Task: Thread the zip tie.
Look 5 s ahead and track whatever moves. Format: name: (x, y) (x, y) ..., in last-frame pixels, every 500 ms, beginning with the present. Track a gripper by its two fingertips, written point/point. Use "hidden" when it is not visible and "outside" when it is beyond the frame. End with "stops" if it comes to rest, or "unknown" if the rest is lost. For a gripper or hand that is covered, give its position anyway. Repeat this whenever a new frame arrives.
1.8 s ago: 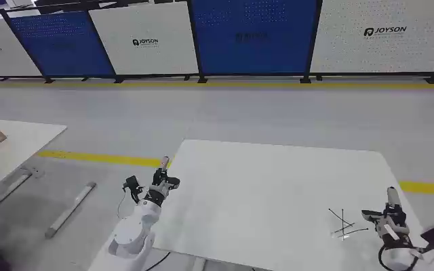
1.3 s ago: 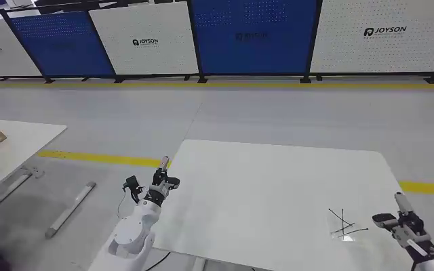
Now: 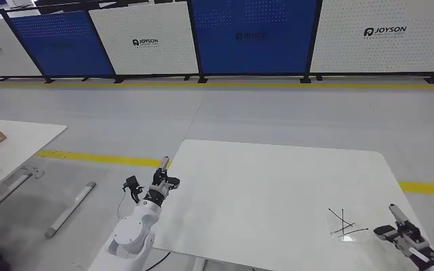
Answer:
black zip tie: (353, 232) (353, 232) (353, 232) (353, 232) (353, 232) (353, 232) (353, 232) (354, 231) (355, 227) (355, 223) (353, 219)
robot's right gripper: (392, 205)/(378, 227) (382, 211)/(375, 232) (378, 211)/(372, 230) (378, 211)/(372, 230) (372, 214)/(368, 231) (367, 218)/(366, 228) (367, 222)/(367, 229) (366, 223)/(366, 228) (373, 222)/(373, 222) (377, 221)/(377, 221) (369, 214)/(369, 215)

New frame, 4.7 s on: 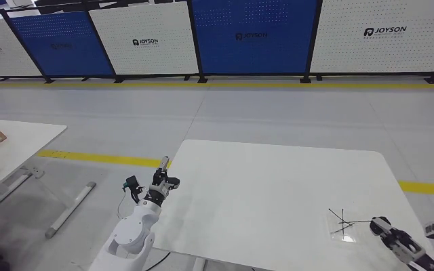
black zip tie: (355, 222) (351, 217) (347, 211) (342, 208) (329, 201) (315, 197) (310, 197) (304, 200) (298, 207) stops
robot's left gripper: (174, 178)/(166, 155) (174, 178)/(166, 155) (174, 178)/(166, 155) (174, 178)/(166, 155) (174, 178)/(166, 155) (174, 178)/(166, 155) (174, 178)/(166, 155) (174, 178)/(166, 155) (174, 178)/(166, 155) (174, 178)/(166, 155) (196, 179)/(190, 157)
robot's right gripper: (372, 218)/(372, 218) (369, 215)/(369, 215) (371, 211)/(371, 211) (363, 209)/(363, 209) (343, 198)/(343, 199) (336, 196)/(336, 196) (325, 196)/(325, 196) (317, 199)/(317, 199) (312, 203)/(312, 204) stops

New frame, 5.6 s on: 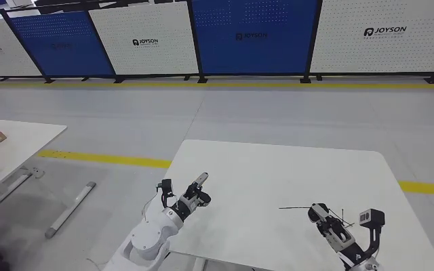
black zip tie: (297, 207) (297, 206) (297, 204) (294, 203) (288, 202) (287, 201) (288, 203) (289, 203) (283, 205) stops
robot's left gripper: (206, 194)/(206, 171) (220, 200)/(223, 179) (220, 200)/(223, 179) (236, 207)/(242, 186) (243, 209)/(251, 189) (244, 210)/(252, 189) (257, 213)/(265, 190) (264, 213)/(274, 191) (275, 213)/(284, 188) (274, 210)/(283, 186) (278, 210)/(287, 192)
robot's right gripper: (312, 204)/(312, 204) (312, 204)/(312, 204) (312, 201)/(312, 201) (312, 201)/(312, 201) (306, 200)/(306, 200) (300, 200)/(300, 200) (303, 201)/(302, 201) (302, 201)/(302, 201) (297, 203)/(297, 203) stops

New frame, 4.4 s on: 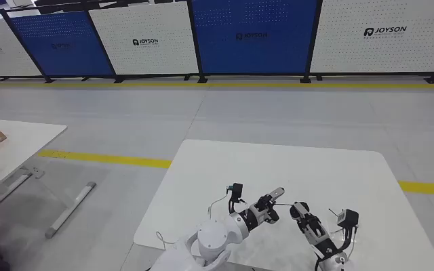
black zip tie: (281, 205) (281, 205) (281, 206) (280, 205) (279, 204) (277, 203) (270, 204) (270, 204) (273, 203) (277, 190) (278, 192)
robot's left gripper: (274, 211)/(283, 186) (276, 212)/(286, 191) (285, 201)/(285, 201) (285, 203)/(286, 201) (284, 201)/(284, 201) (283, 200)/(283, 200) (276, 202)/(276, 201) (276, 204)/(277, 204) (281, 201)/(281, 201) (283, 187)/(283, 187) (283, 187)/(283, 187)
robot's right gripper: (294, 202)/(294, 202) (294, 202)/(294, 202) (294, 202)/(294, 202) (294, 202)/(294, 202) (294, 202)/(294, 202) (323, 199)/(309, 208) (348, 203)/(322, 214) (346, 203)/(335, 218) stops

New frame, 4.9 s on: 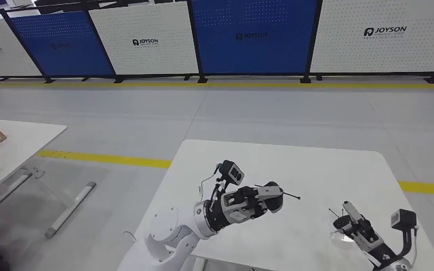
black zip tie: (278, 191) (279, 195) (280, 199) (281, 203) (279, 204) (278, 205) stops
robot's left gripper: (283, 188)/(283, 187) (285, 190)/(285, 190) (291, 204)/(291, 204) (287, 200)/(287, 200) (284, 205)/(284, 205) (283, 208)/(283, 208) (282, 204)/(282, 204) stops
robot's right gripper: (346, 203)/(338, 218) (346, 203)/(338, 218) (346, 203)/(338, 218) (346, 203)/(338, 218) (346, 203)/(338, 218) (346, 203)/(338, 218) (346, 203)/(338, 218) (352, 191)/(374, 213) (351, 194)/(383, 216) (339, 201)/(384, 215) (327, 212)/(372, 219)

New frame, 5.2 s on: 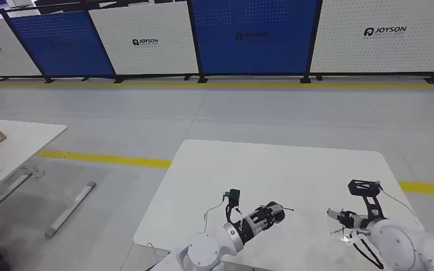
black zip tie: (343, 222) (343, 222) (343, 222) (343, 222) (343, 222) (344, 222) (347, 221) (353, 218) (354, 209) stops
robot's right gripper: (327, 212)/(372, 218) (326, 214)/(369, 219) (335, 217)/(362, 223) (334, 219)/(356, 224) (335, 221)/(350, 224) (343, 223)/(344, 223) (347, 220)/(347, 220) (352, 217)/(352, 217) (354, 207)/(354, 207) stops

